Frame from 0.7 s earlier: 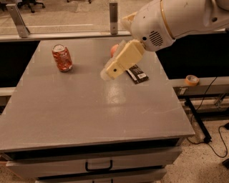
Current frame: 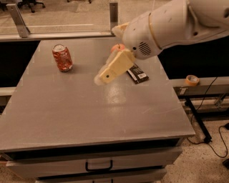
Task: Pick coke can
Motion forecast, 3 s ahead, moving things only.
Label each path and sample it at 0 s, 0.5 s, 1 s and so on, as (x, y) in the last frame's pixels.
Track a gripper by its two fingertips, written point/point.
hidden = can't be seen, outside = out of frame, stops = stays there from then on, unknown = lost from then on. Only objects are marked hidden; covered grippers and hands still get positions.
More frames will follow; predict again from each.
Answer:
red coke can: (62, 58) (62, 58) (62, 58) (61, 58) (59, 59) (57, 56) (57, 47)
robot gripper: (98, 81)/(113, 30) (83, 79)/(100, 35) (68, 77)/(87, 40) (55, 73)/(72, 44) (45, 62)/(56, 45) (44, 57)/(54, 42) (44, 47)/(52, 33)

